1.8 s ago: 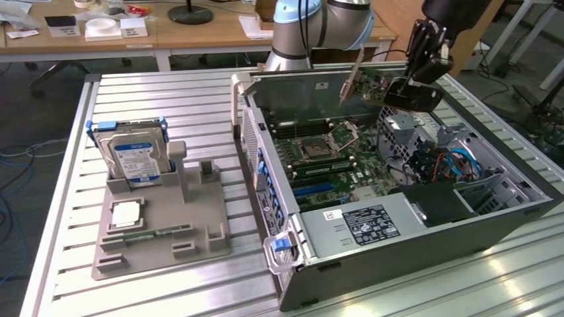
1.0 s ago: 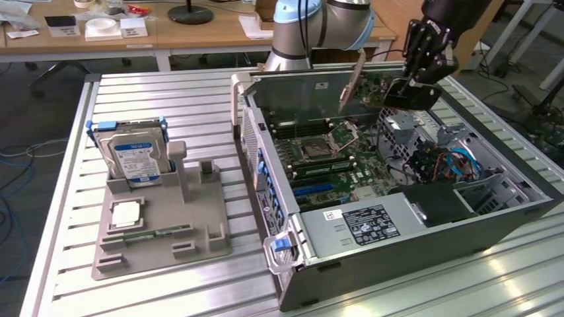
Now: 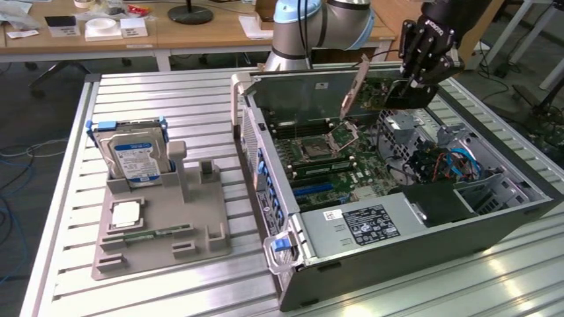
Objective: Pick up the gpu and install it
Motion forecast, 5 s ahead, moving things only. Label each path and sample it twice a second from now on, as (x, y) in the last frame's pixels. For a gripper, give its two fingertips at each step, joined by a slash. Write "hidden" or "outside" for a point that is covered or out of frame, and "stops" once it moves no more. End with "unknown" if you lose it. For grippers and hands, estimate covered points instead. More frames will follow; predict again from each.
graphics card: (390, 91) (390, 91) (390, 92) (390, 93) (390, 93) (390, 94) (389, 96) (387, 98) stops

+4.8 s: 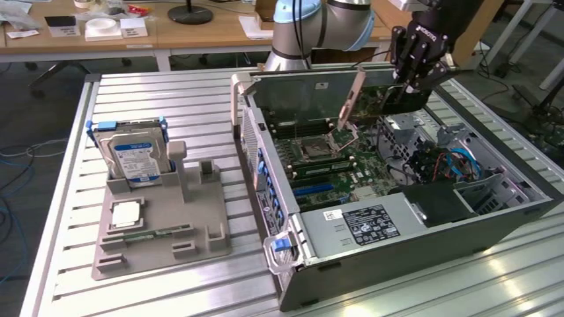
graphics card: (384, 100) (381, 100) (378, 101) (376, 103) (375, 105) (375, 107) (375, 109) (373, 112) (372, 114) stops
gripper: (394, 94)/(400, 100) (390, 95)/(396, 101) (387, 96)/(392, 102) (384, 100)/(389, 106) (383, 102)/(388, 108) (384, 103)/(389, 109) (383, 105)/(388, 112) (382, 108)/(387, 114) (381, 110)/(386, 116) stops

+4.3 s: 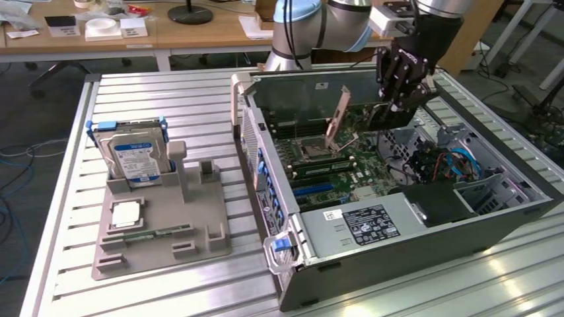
graphics card: (372, 115) (371, 117) (370, 119) (369, 121) (368, 123) (366, 125) (365, 127) stops
gripper: (381, 112)/(386, 118) (381, 114)/(386, 120) (380, 114)/(385, 120) (378, 117)/(383, 123) (376, 120)/(381, 126) (375, 121)/(380, 127) (374, 122)/(379, 128) stops

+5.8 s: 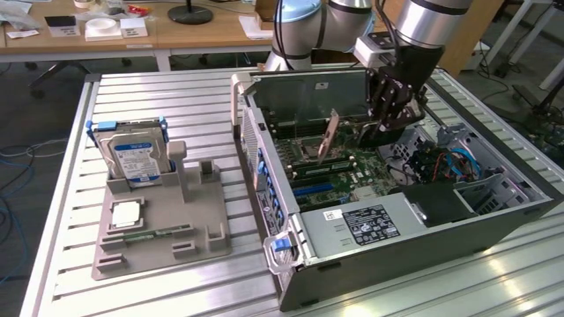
graphics card: (361, 134) (359, 137) (355, 141) (355, 141) (355, 141) (354, 142) (354, 142) (352, 144) (350, 145) (348, 146) (345, 148)
gripper: (370, 130)/(375, 137) (369, 131)/(374, 138) (364, 135)/(368, 142) (363, 136)/(368, 142) (363, 136)/(368, 142) (363, 136)/(368, 142) (362, 137)/(367, 144) (361, 138)/(365, 145) (358, 139)/(363, 146) (355, 141)/(360, 147) (353, 144)/(357, 150)

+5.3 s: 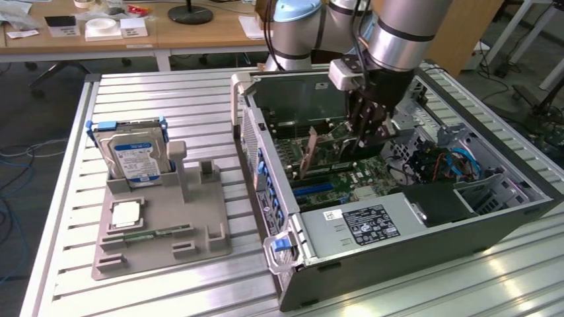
graphics card: (344, 150) (341, 151) (340, 152) (339, 154) (338, 155) (337, 156) (336, 158) (335, 159) (334, 160) stops
gripper: (351, 145)/(356, 151) (348, 145)/(353, 152) (349, 147)/(353, 153) (347, 149)/(352, 156) (347, 150)/(351, 157) (346, 151)/(350, 157) (344, 151)/(348, 158) (344, 152)/(348, 159) (342, 154)/(346, 161) stops

